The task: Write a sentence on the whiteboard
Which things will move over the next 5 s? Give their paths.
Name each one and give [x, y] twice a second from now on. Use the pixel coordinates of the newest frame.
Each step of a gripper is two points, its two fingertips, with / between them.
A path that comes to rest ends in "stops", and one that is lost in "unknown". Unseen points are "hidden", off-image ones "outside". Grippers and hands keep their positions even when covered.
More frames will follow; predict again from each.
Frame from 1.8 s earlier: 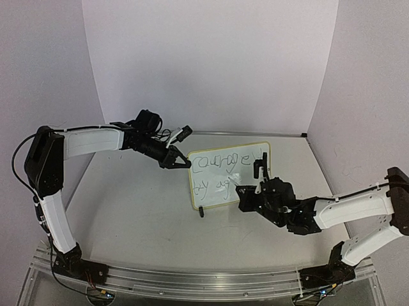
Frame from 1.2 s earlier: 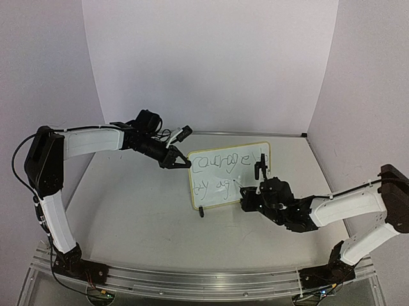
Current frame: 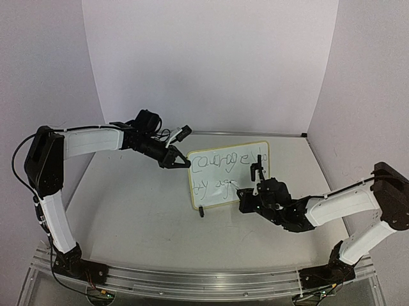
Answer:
white marker: [240, 191] [242, 193] [243, 189] [243, 188] [244, 190] [245, 191] [248, 189] [250, 187] [248, 187] stops
right gripper: [237, 192]/[240, 189] [238, 193]/[242, 191] [240, 190]/[243, 188] [240, 189]/[243, 186] [240, 190]/[244, 188] [242, 191]/[245, 189] [246, 189]/[249, 186] stops

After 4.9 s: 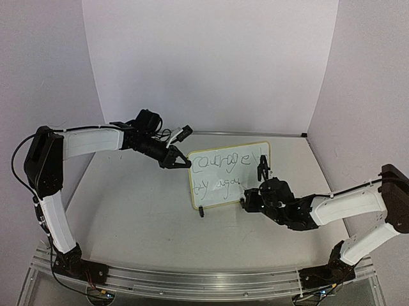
white marker: [247, 192] [251, 186] [250, 186] [247, 185] [247, 184] [252, 185] [250, 190] [250, 189] [250, 185] [251, 187] [251, 190]
right gripper: [245, 192]/[248, 189] [248, 186]/[251, 184] [246, 186]/[250, 183] [244, 185]/[247, 183] [244, 184]/[247, 182] [249, 185]/[252, 183] [247, 190]/[250, 188] [247, 190]/[250, 187] [247, 186]/[250, 183] [248, 188]/[251, 185] [248, 190]/[251, 188]

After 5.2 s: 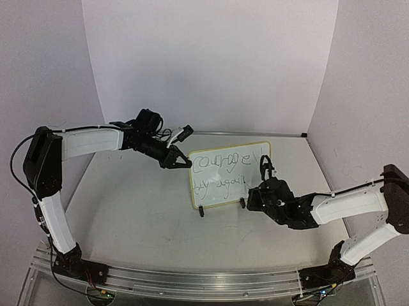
yellow-framed whiteboard: [231, 174] [231, 174] [231, 174] [231, 174] [230, 173] [225, 174] [222, 175] stops
white marker: [252, 191] [256, 192] [255, 193] [253, 193] [253, 193] [269, 183] [280, 177] [278, 177] [268, 170] [256, 157] [228, 148]
left gripper: [191, 166]/[192, 163] [191, 166]/[192, 163] [191, 166]/[192, 163] [191, 166]/[192, 163] [190, 166]/[191, 163] [185, 164]/[186, 161] [182, 163]/[182, 159] [180, 165]/[181, 162] [170, 157]/[170, 154] [160, 129]/[158, 126] [180, 130]/[178, 126]
right gripper: [249, 191]/[252, 189] [252, 193]/[256, 190] [252, 194]/[255, 191] [251, 193]/[254, 191] [251, 193]/[254, 191] [266, 184]/[270, 181] [276, 178]/[280, 176] [276, 179]/[279, 176] [267, 173]/[270, 170] [255, 161]/[258, 158] [225, 152]/[229, 149]

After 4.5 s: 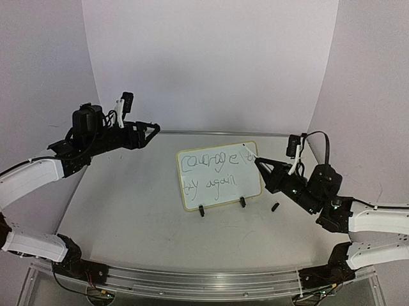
white marker: [256, 157] [228, 148] [203, 143] [197, 146] [200, 147] [202, 150] [198, 153] [197, 154] [203, 150] [208, 146] [208, 143]
left gripper: [160, 129]/[158, 126] [180, 130]/[178, 126] [197, 130]/[195, 126] [201, 132]/[199, 128] [202, 134]/[200, 130] [203, 138]/[201, 134] [202, 140]/[200, 136] [201, 142]/[200, 138] [203, 145]/[202, 141] [206, 149]/[205, 145] [209, 153]/[208, 149]
right gripper: [255, 161]/[258, 158] [225, 152]/[229, 149] [199, 145]/[204, 142] [193, 149]/[199, 145] [196, 149]/[204, 146] [197, 152]/[208, 150] [196, 167]/[201, 164] [196, 177]/[197, 174] [199, 174]/[200, 171] [201, 170]/[203, 167] [200, 168]/[202, 164]

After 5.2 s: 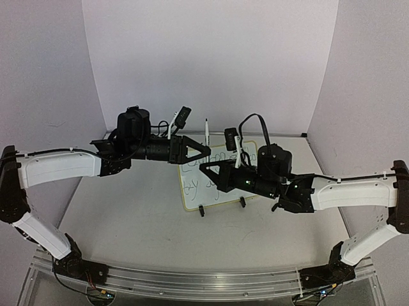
white marker: [208, 143] [206, 143] [198, 150] [188, 162] [180, 173] [180, 177] [181, 178] [192, 187] [204, 193] [218, 200] [224, 203]
black marker cap: [275, 207] [275, 207] [275, 207] [275, 207] [275, 207] [275, 207] [275, 207] [275, 200] [264, 189] [245, 174] [236, 170]
left gripper: [210, 152]/[209, 149] [210, 152]/[210, 149] [201, 157]/[201, 154] [189, 170]/[190, 166] [181, 182]/[181, 178] [180, 184]/[181, 181] [181, 185]/[182, 182] [193, 194]/[194, 190] [205, 201]/[206, 197] [220, 207]/[221, 203] [226, 210]/[226, 207]
right gripper: [199, 168]/[201, 164] [199, 168]/[201, 164] [227, 166]/[229, 163] [268, 189]/[275, 185] [268, 205]/[290, 211] [269, 203]/[284, 210] [272, 204]/[279, 207] [272, 196]/[277, 198] [262, 185]/[267, 185] [245, 171]/[247, 167] [236, 166]/[238, 161]

